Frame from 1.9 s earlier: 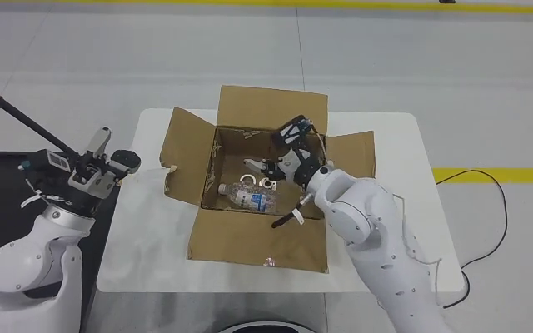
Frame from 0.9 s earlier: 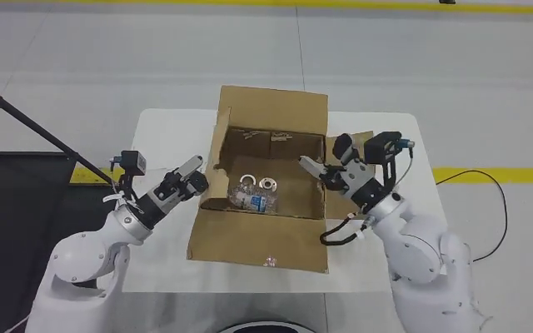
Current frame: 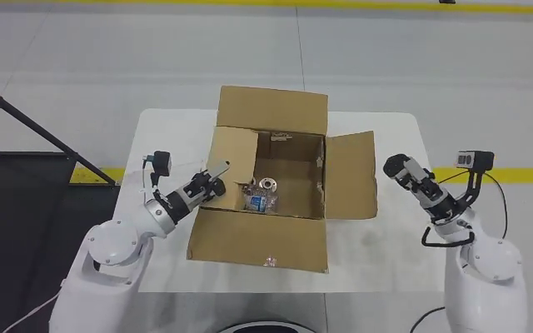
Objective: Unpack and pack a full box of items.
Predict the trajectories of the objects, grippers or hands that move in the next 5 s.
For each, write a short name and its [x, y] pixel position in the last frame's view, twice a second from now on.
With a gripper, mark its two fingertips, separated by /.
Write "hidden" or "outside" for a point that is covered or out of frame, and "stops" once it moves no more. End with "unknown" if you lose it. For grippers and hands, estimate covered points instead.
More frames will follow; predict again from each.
robot's left gripper: [218, 184]/[226, 162] [218, 184]/[226, 161] [219, 185]/[226, 161] [188, 170]/[175, 142] [176, 215]/[172, 194] [195, 232]/[196, 216] [204, 236]/[200, 225] [210, 207]/[189, 189] [214, 178]/[196, 150] [215, 175]/[204, 147] [216, 174]/[206, 145]
robot's right gripper: [407, 160]/[389, 159] [369, 161]/[366, 167] [344, 168]/[335, 157] [288, 172]/[298, 162] [278, 177]/[296, 166] [278, 173]/[298, 161] [295, 150]/[311, 145] [326, 106]/[334, 118] [317, 98]/[333, 117] [322, 94]/[325, 114] [339, 114]/[324, 123]

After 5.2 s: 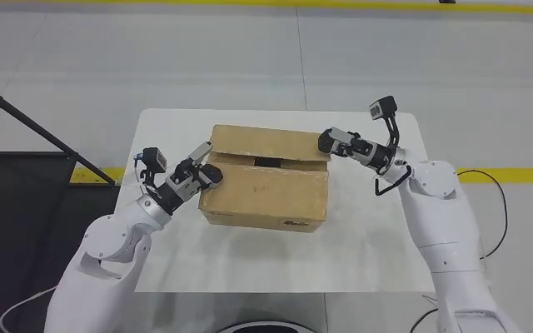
clear tape strip: [165, 173] [165, 173] [165, 173] [165, 173] [164, 173] [164, 172] [156, 160] [145, 140] [154, 128] [196, 132] [227, 141]
robot's left gripper: [217, 172]/[207, 143] [216, 169]/[209, 141] [208, 162]/[195, 134] [172, 149]/[143, 118] [186, 189]/[173, 164] [184, 183]/[166, 150] [169, 150]/[137, 124] [161, 132]/[123, 111] [176, 128]/[137, 105] [198, 129]/[161, 104] [222, 135]/[195, 108]
robot's right gripper: [331, 131]/[320, 138] [310, 146]/[306, 159] [303, 152]/[303, 169] [303, 152]/[303, 169] [303, 152]/[303, 169] [303, 152]/[303, 169] [303, 152]/[303, 169] [305, 153]/[304, 168] [331, 156]/[316, 164] [345, 160]/[325, 166] [352, 167]/[327, 171]

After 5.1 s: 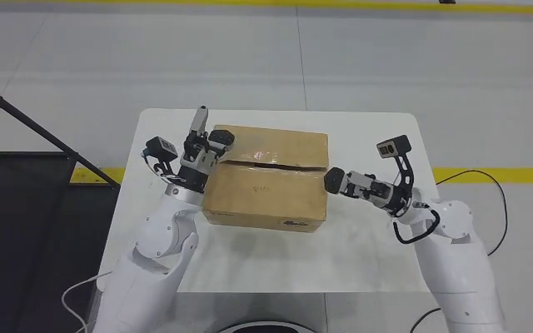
clear tape strip: [233, 143] [235, 144] [237, 145] [238, 146] [239, 147] [240, 148] [241, 149] [244, 150] [248, 148] [250, 147] [252, 146]
robot's left gripper: [226, 135]/[201, 108] [239, 136]/[218, 108] [231, 134]/[205, 106] [228, 135]/[200, 108] [226, 137]/[197, 111] [226, 138]/[197, 112] [227, 139]/[199, 112] [229, 141]/[201, 113] [216, 135]/[182, 107] [208, 142]/[183, 106] [219, 150]/[203, 116]
robot's right gripper: [351, 175]/[324, 177] [316, 190]/[299, 191] [290, 183]/[275, 194] [280, 171]/[264, 186] [262, 184]/[270, 174] [259, 174]/[278, 157] [260, 156]/[270, 149] [272, 141]/[275, 140] [283, 134]/[283, 134] [288, 130]/[289, 130] [290, 126]/[291, 126]

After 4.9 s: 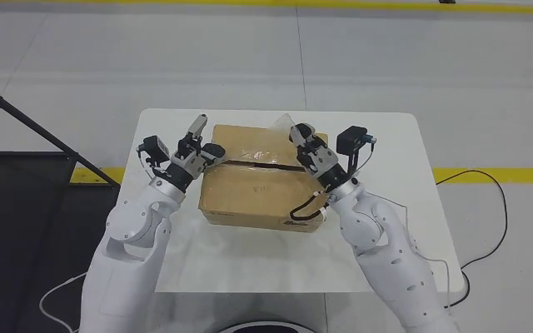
clear tape strip: [252, 146] [253, 147] [255, 148] [257, 150] [261, 153] [267, 160] [270, 163] stops
robot's left gripper: [218, 150]/[201, 115] [226, 153]/[212, 119] [231, 154]/[220, 120] [236, 157]/[229, 123] [240, 159]/[234, 126] [243, 160]/[239, 126] [246, 161]/[246, 129] [249, 158]/[257, 126] [268, 163]/[283, 134] [289, 166]/[310, 138] [304, 159]/[325, 129]
robot's right gripper: [290, 127]/[291, 126] [292, 128]/[292, 128] [295, 125]/[296, 125] [297, 130]/[301, 128] [300, 134]/[313, 130] [316, 136]/[329, 133] [330, 141]/[340, 138] [338, 145]/[347, 141] [350, 148]/[358, 145] [360, 149]/[368, 146] [371, 150]/[377, 148]

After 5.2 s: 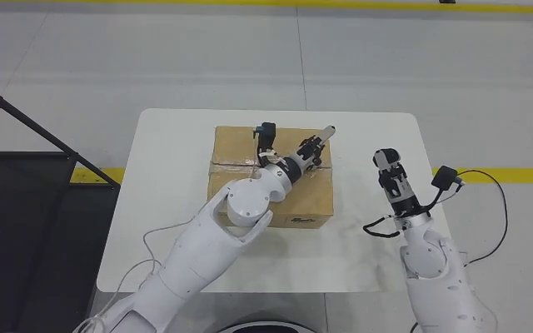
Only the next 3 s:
robot's left gripper: [311, 157]/[333, 127] [324, 156]/[350, 127] [335, 163]/[369, 139] [341, 153]/[376, 129] [249, 118]/[246, 86] [196, 123]/[171, 92] [189, 127]/[162, 96]
robot's right gripper: [375, 151]/[381, 149] [383, 149]/[388, 147] [389, 151]/[395, 148] [394, 160]/[400, 155] [366, 159]/[359, 151] [348, 168]/[339, 161] [348, 169]/[342, 158]

